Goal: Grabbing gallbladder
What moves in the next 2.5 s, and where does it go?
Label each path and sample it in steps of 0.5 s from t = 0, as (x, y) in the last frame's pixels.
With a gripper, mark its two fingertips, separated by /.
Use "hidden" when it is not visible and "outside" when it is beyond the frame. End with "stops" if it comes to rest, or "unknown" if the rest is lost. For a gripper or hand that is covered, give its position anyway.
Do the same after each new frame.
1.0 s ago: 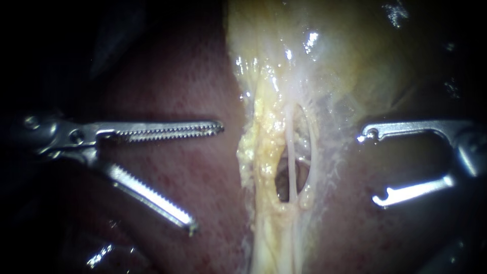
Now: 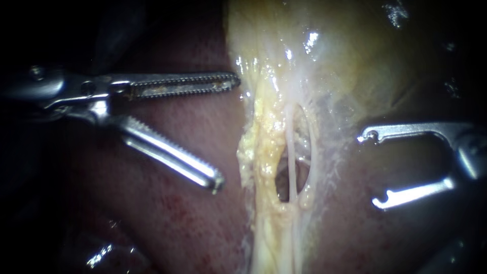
left gripper: (240, 80)/(220, 187) (252, 104)/(243, 182) (261, 121)/(259, 171) (270, 125)/(268, 157) (270, 131)/(267, 150) (263, 137)/(260, 148)

